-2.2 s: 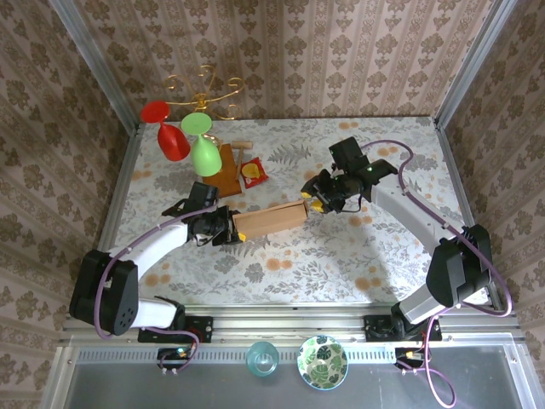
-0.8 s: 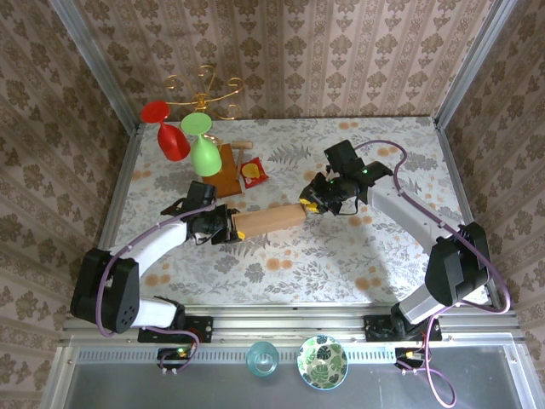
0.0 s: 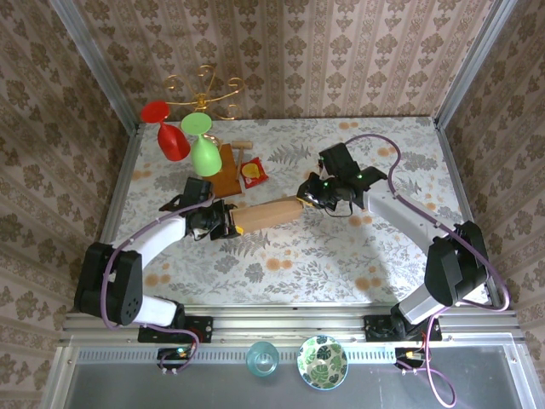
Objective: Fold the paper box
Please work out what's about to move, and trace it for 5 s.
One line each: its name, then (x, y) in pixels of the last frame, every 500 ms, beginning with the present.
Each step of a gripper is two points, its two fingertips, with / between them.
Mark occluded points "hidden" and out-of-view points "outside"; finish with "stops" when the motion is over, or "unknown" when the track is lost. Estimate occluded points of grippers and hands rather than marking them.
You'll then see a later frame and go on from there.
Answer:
brown cardboard box: (267, 215) (265, 211) (263, 207) (261, 204) (261, 204) (260, 204) (257, 202) (255, 199) (255, 201) (263, 211) (270, 221)
robot's left gripper: (241, 230)/(239, 218) (239, 225)/(236, 213) (237, 220)/(234, 209) (236, 220)/(234, 208) (235, 220)/(233, 209) (235, 220)/(233, 209) (235, 220)/(232, 208) (234, 218)/(231, 206) (233, 216)/(230, 205) (239, 228)/(237, 217) (247, 236)/(247, 224)
robot's right gripper: (299, 198)/(302, 200) (295, 194)/(299, 195) (293, 191)/(296, 193) (291, 190)/(298, 194) (291, 193)/(302, 201) (286, 188)/(293, 199) (283, 183)/(285, 191) (281, 180)/(282, 184) (278, 173)/(284, 187) (304, 196)/(313, 202) (299, 213)/(310, 216)

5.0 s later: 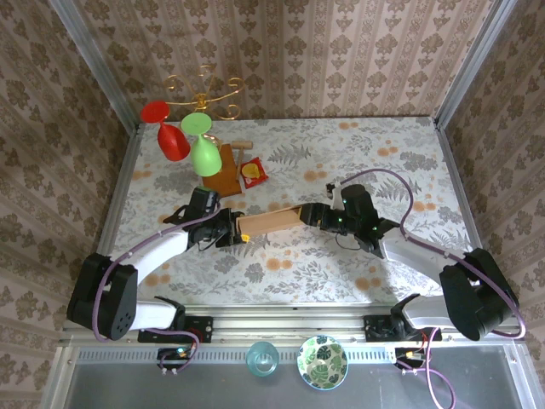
brown cardboard box: (270, 221) (266, 214) (266, 211) (267, 210) (268, 209) (270, 209) (271, 208) (275, 208) stops
robot's left gripper: (247, 236)/(247, 224) (243, 228)/(241, 215) (241, 224)/(238, 212) (242, 224)/(239, 213) (242, 225)/(240, 214) (241, 225)/(239, 214) (232, 222)/(232, 206) (211, 206)/(216, 196) (233, 197)/(244, 198) (236, 198)/(243, 200) (238, 201)/(240, 201)
robot's right gripper: (299, 213)/(310, 216) (295, 204)/(303, 206) (292, 198)/(302, 202) (320, 178)/(332, 195) (310, 189)/(313, 209) (292, 191)/(293, 208) (292, 196)/(293, 208) (302, 199)/(302, 211) stops

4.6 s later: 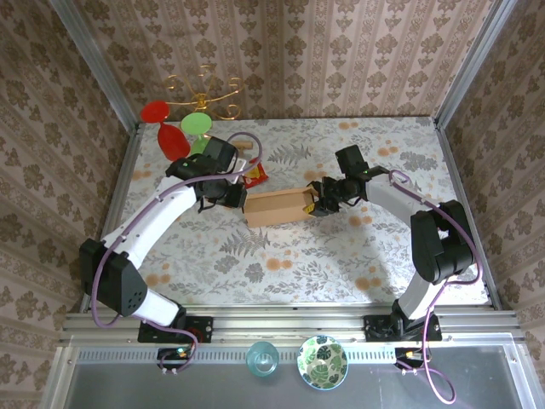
robot's left gripper: (237, 199)/(242, 200) (238, 201)/(241, 202) (239, 205)/(240, 205) (242, 204)/(242, 204) (243, 204)/(244, 204) (244, 201)/(245, 201) (245, 199)/(246, 199) (248, 191)/(248, 191) stops
robot's right gripper: (305, 198)/(305, 209) (305, 197)/(305, 209) (305, 197)/(305, 209) (305, 197)/(305, 208) (305, 197)/(306, 208) (306, 196)/(306, 208) (308, 193)/(309, 210) (319, 182)/(324, 203) (331, 164)/(342, 171) (323, 187)/(334, 184) (319, 181)/(329, 176)

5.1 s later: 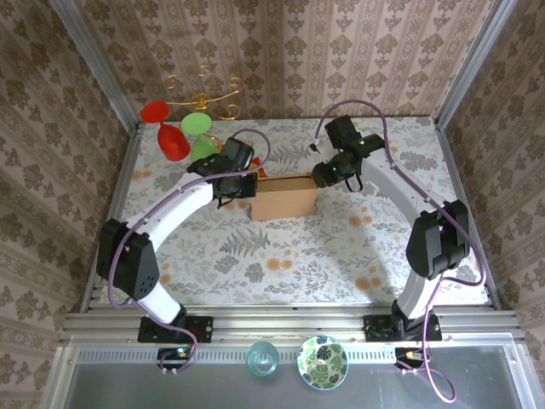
robot's left gripper: (248, 190)/(249, 190) (248, 190)/(248, 190) (248, 190)/(249, 190) (250, 192)/(250, 192) (250, 192)/(251, 192) (251, 192)/(252, 192) (252, 192)/(253, 192) (244, 199)/(253, 197) (246, 206)/(256, 199) (243, 206)/(253, 186) (254, 204)/(257, 184)
robot's right gripper: (318, 179)/(327, 175) (318, 179)/(322, 177) (319, 175)/(319, 175) (319, 177)/(320, 177) (320, 180)/(320, 180) (320, 184)/(321, 184) (321, 194)/(321, 194) (320, 193)/(321, 193) (317, 193)/(317, 193) stops

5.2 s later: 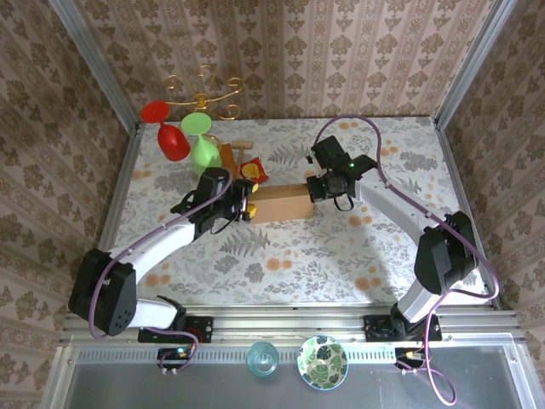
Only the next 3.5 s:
brown cardboard box: (281, 204) (281, 202) (284, 199) (285, 199) (283, 199) (284, 203) (292, 213) (292, 213)
robot's left gripper: (254, 206)/(256, 188) (256, 202)/(256, 190) (257, 201)/(257, 191) (258, 201)/(258, 192) (256, 200)/(256, 195) (251, 214)/(253, 204) (233, 242)/(241, 229) (152, 219)/(183, 203)
robot's right gripper: (315, 191)/(316, 191) (314, 195)/(321, 193) (311, 181)/(324, 185) (311, 183)/(319, 190) (314, 188)/(316, 190) (318, 200)/(321, 202) (338, 208)/(352, 217) (371, 195)/(402, 201)

